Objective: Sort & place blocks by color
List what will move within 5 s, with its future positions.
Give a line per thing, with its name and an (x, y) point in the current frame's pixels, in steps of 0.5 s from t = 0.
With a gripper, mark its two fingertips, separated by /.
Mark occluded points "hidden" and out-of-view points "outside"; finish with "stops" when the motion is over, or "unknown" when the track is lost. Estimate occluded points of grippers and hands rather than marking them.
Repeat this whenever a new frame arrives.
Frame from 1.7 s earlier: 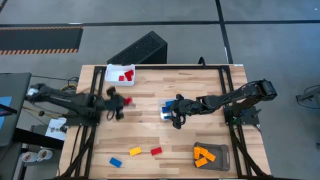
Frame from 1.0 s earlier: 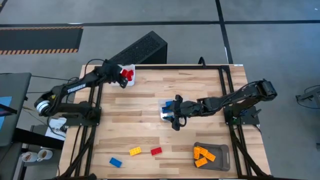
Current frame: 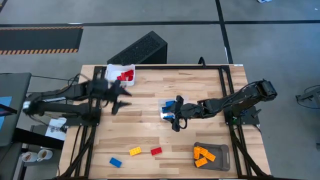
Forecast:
blue block: (115, 162) (115, 162) (115, 162) (117, 160) (123, 143) (143, 118) (163, 114) (168, 113) (173, 113) stops
robot's left gripper: (132, 95)/(132, 102) (122, 135)/(119, 141) (116, 157)/(112, 164) (118, 154)/(113, 165) (120, 140)/(119, 144) (143, 116)/(143, 120) (165, 110)/(164, 114) (171, 109)/(169, 118) (158, 128)/(156, 138) (156, 143)/(156, 154) (157, 142)/(157, 153)
robot's right gripper: (163, 118)/(165, 109) (163, 120)/(165, 111) (163, 120)/(165, 111) (163, 120)/(165, 111) (161, 127)/(162, 117) (162, 136)/(161, 124) (164, 134)/(165, 122) (168, 132)/(169, 120) (171, 133)/(173, 121) (169, 129)/(171, 117) (170, 129)/(172, 117)

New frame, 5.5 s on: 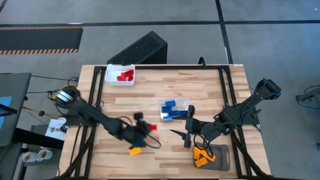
red block: (151, 127) (135, 103) (119, 79) (115, 75) (114, 77) stops
robot's left gripper: (152, 125)/(152, 129) (122, 82)/(124, 85) (115, 75)/(118, 77) (118, 71)/(124, 74) (128, 86)/(129, 90) (129, 103)/(129, 105) stops
robot's right gripper: (170, 130)/(172, 118) (169, 127)/(171, 115) (166, 120)/(168, 109) (164, 119)/(167, 109) (148, 129)/(150, 119) (136, 146)/(136, 136) (139, 157)/(137, 147) (141, 152)/(141, 141) (138, 156)/(137, 146) (142, 151)/(141, 146) (167, 147)/(167, 142)

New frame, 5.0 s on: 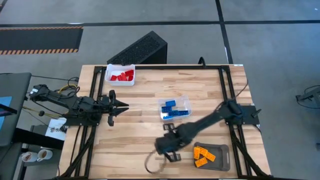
yellow block: hidden (187, 147) (205, 153) hidden hidden hidden (206, 150) stops
robot's left gripper: (129, 106)/(129, 108) (129, 107)/(129, 109) (129, 105)/(129, 107) (129, 107)/(129, 109) (129, 106)/(129, 108) (127, 104)/(128, 106) (119, 98)/(119, 100) (118, 100)/(118, 102) (116, 102)/(116, 102) (119, 110)/(119, 110) (125, 108)/(125, 108)
robot's right gripper: (167, 147)/(167, 142) (188, 151)/(189, 146) (207, 158)/(210, 152) (205, 157)/(212, 147) (189, 121)/(196, 109) (199, 104)/(206, 96) (200, 101)/(202, 98) (190, 101)/(190, 101) (202, 97)/(202, 97) stops

